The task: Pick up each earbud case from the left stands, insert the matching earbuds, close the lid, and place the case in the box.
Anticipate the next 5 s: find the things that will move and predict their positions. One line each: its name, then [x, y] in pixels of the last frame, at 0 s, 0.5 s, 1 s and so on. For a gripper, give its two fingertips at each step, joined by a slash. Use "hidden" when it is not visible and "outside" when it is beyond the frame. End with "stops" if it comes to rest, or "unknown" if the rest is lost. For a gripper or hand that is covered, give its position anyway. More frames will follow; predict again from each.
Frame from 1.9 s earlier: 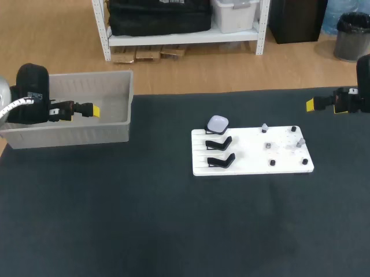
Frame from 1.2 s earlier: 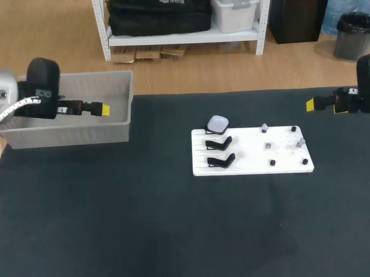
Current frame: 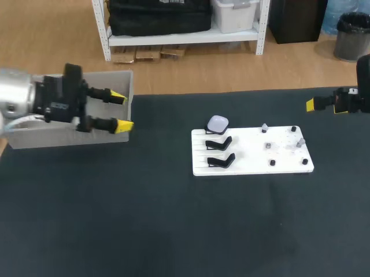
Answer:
lavender earbud case: [218, 123] [218, 123] [218, 123] [218, 123] [218, 123] [218, 123] [218, 123] [218, 123] [218, 123] [218, 120] [217, 114]
robot's left gripper: [126, 101]/[132, 124] [164, 110]/[171, 135] [177, 111]/[185, 135] [186, 113]/[192, 137] [197, 113]/[202, 136] [200, 110]/[205, 132] [208, 114]/[212, 132] [214, 117]/[217, 134] [217, 121]/[219, 132] [218, 125]/[219, 130] [215, 120]/[216, 125]

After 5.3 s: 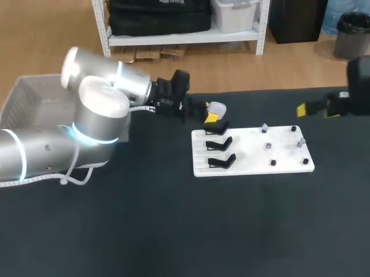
lavender earbud case: [216, 110] [226, 107] [231, 110] [229, 109] [226, 105] [223, 100] stops
robot's left gripper: [216, 112]/[217, 117] [227, 107]/[228, 113] [230, 110]/[232, 116] [232, 114]/[234, 121] [230, 107]/[231, 113] [225, 101]/[226, 108] stops
robot's right gripper: [302, 113]/[327, 114] [255, 123]/[280, 120] [243, 121]/[266, 118] [243, 115]/[266, 113] [266, 117]/[291, 113] [285, 130]/[315, 121] [289, 138]/[321, 126] [287, 151]/[317, 137] [295, 146]/[311, 141] [298, 147]/[313, 142] [297, 147]/[310, 143]

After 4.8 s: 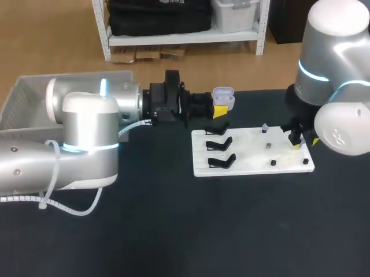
lavender earbud: [301, 142] [303, 141] [302, 126] [297, 114] [283, 109] [260, 100] [250, 95] [237, 91] [229, 91] [228, 94] [227, 95]
robot's right gripper: [299, 147]/[311, 143] [301, 146]/[306, 144] [302, 130]/[308, 129] [293, 118]/[299, 116] [281, 113]/[288, 113] [261, 105]/[268, 107] [251, 102]/[257, 105] [235, 93]/[241, 96] [228, 93]/[234, 95] [227, 96]/[233, 98] [227, 98]/[233, 100]

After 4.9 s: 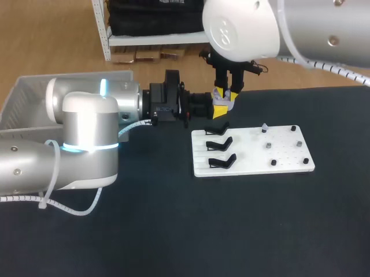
lavender earbud: [265, 127] [265, 127] [265, 127] [265, 127] [265, 127] [265, 127] [265, 127] [265, 127] [265, 127] [265, 127] [268, 113]
robot's right gripper: [227, 98]/[233, 100] [226, 97]/[234, 100] [226, 88]/[246, 93] [228, 93]/[267, 104] [253, 91]/[291, 100] [257, 112]/[291, 120] [256, 125]/[282, 132] [259, 128]/[274, 133] [261, 129]/[272, 134] [264, 130]/[269, 132] [267, 120]/[272, 122]

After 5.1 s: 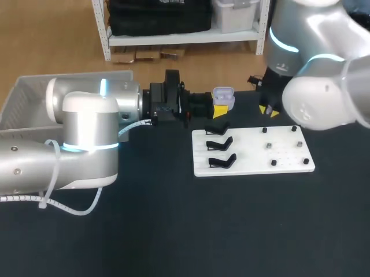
lavender earbud: [269, 110] [262, 95] [239, 78] [221, 91] [221, 94] stops
robot's right gripper: [267, 113]/[273, 115] [265, 95]/[271, 95] [236, 81]/[242, 80] [218, 92]/[224, 90] [218, 95]/[224, 94] [219, 97]/[226, 96] [218, 98]/[224, 97] [217, 99]/[223, 97] [214, 99]/[226, 95] [215, 98]/[228, 94] [217, 79]/[230, 77]

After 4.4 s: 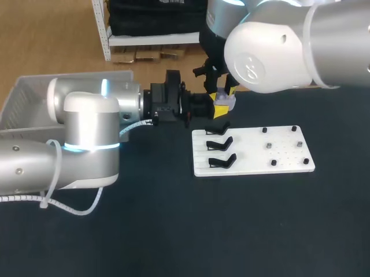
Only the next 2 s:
robot's right gripper: [215, 98]/[228, 94] [214, 85]/[227, 82] [224, 82]/[236, 81] [225, 89]/[238, 88] [237, 78]/[252, 79]

